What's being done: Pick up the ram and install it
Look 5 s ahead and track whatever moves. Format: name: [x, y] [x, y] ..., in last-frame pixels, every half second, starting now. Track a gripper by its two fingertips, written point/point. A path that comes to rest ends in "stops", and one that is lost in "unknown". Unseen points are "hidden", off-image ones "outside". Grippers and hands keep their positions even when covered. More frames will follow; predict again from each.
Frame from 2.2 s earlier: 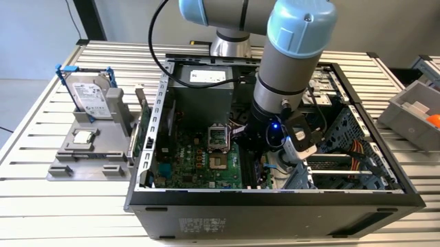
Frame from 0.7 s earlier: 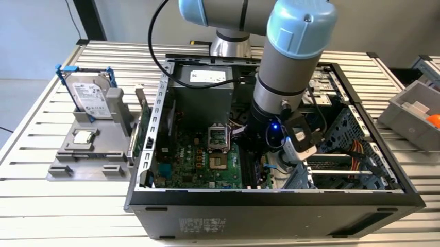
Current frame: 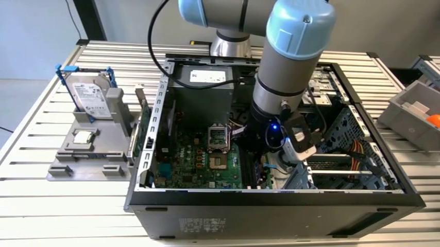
gripper: [255, 159]/[255, 159] [255, 159]/[255, 159] [255, 159]/[255, 159] [255, 159]/[255, 159] [255, 159]/[255, 159] [255, 159]/[255, 159] [274, 157]/[237, 156] [276, 153]/[238, 152] [279, 148]/[239, 146] [280, 144]/[240, 143] [259, 146]/[259, 146]

